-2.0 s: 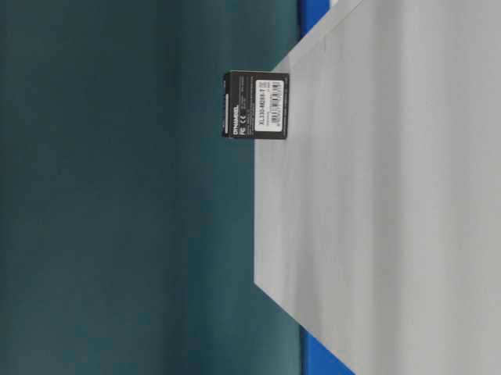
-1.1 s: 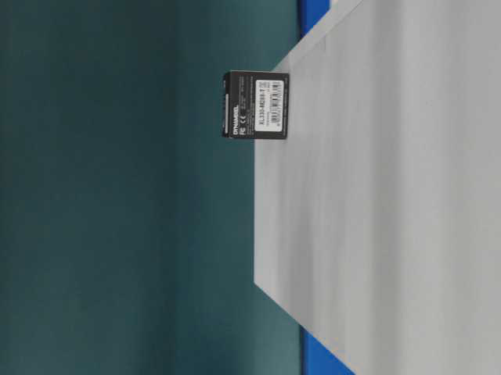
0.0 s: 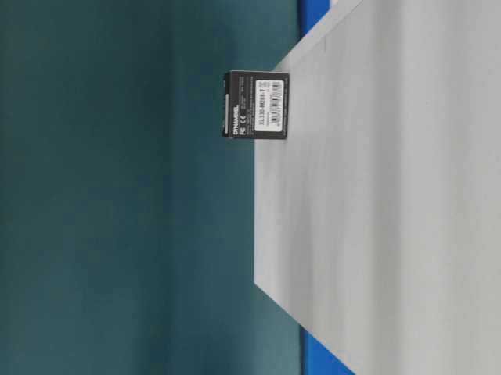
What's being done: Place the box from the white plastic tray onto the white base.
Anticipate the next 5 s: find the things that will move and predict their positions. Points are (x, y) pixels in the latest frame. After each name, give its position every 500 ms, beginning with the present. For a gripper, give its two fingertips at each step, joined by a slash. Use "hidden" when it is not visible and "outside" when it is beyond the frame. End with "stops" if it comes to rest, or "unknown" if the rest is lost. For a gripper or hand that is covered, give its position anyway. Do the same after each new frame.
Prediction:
black Dynamixel box: hidden hidden hidden hidden hidden hidden hidden hidden (160, 2) (191, 51) (234, 73)
black robot gripper: outside outside outside outside outside outside outside outside (164, 0)/(158, 9) (198, 43)/(190, 63) (243, 64)/(231, 84)

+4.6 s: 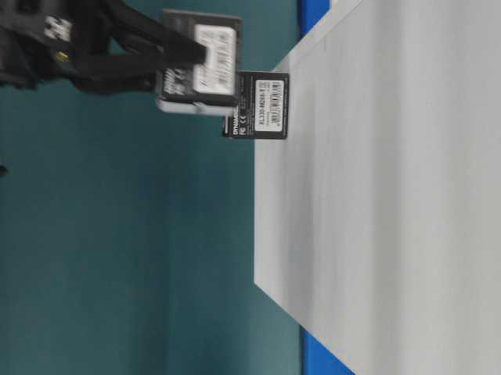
black Dynamixel box: (199, 63) (243, 75) (278, 85) (280, 83) (281, 82) (281, 81) stops
black robot gripper: (206, 54)/(197, 76) (252, 67)/(240, 85) (289, 77)/(274, 93) (291, 75)/(275, 91) (292, 74)/(276, 90) (292, 74)/(276, 89) (298, 65)/(272, 90) (273, 67)/(250, 90) (138, 64)/(131, 79) (67, 63)/(59, 70) outside

